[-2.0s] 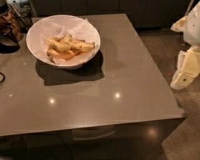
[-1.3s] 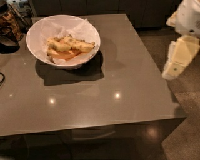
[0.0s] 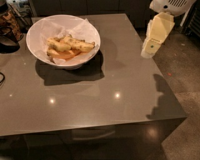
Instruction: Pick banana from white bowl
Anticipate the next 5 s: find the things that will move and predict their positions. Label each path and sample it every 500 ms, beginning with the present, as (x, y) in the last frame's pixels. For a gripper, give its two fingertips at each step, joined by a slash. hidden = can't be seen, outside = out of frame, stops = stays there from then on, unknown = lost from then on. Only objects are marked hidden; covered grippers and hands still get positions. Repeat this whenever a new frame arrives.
robot gripper: (146, 57)/(150, 7) (139, 52)/(144, 3) (132, 45)/(137, 0) (124, 39)/(129, 0) (115, 36)/(120, 0) (108, 40)/(113, 0) (102, 42)/(107, 0) (98, 41)/(104, 0) (94, 41)/(99, 1) (88, 42)/(93, 4) (84, 42)/(89, 7)

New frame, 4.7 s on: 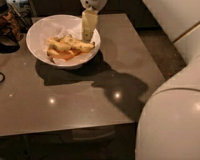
robot gripper: (86, 42)/(91, 5) (83, 43)/(88, 8) (82, 44)/(87, 12) (82, 45)/(87, 15) (81, 46)/(87, 18) (81, 47)/(86, 20) (81, 48)/(86, 23) (81, 49)/(86, 26) (81, 51)/(85, 28) (81, 51)/(85, 31) (82, 52)/(85, 34)

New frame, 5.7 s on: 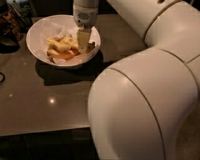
spotted yellow banana: (79, 45) (78, 44) (77, 43) (81, 40) (82, 39) (83, 37) (81, 32) (80, 26) (77, 23) (75, 20) (76, 19)
robot gripper: (82, 52)/(85, 38) (83, 51)/(84, 40) (83, 50)/(84, 41) (86, 47)/(86, 38) (87, 45)/(87, 37) (87, 43)/(86, 35) (85, 38)/(83, 31) (83, 33)/(81, 27) (81, 30)/(79, 24) (79, 27)/(77, 22) (80, 27)/(77, 21)

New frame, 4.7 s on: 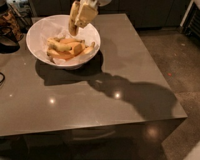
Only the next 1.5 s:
spotted yellow banana: (74, 18) (76, 19) (79, 20) (78, 25)
robot gripper: (79, 26)/(76, 21) (81, 28)/(78, 22) (83, 29)/(80, 23) (82, 36)/(79, 29)

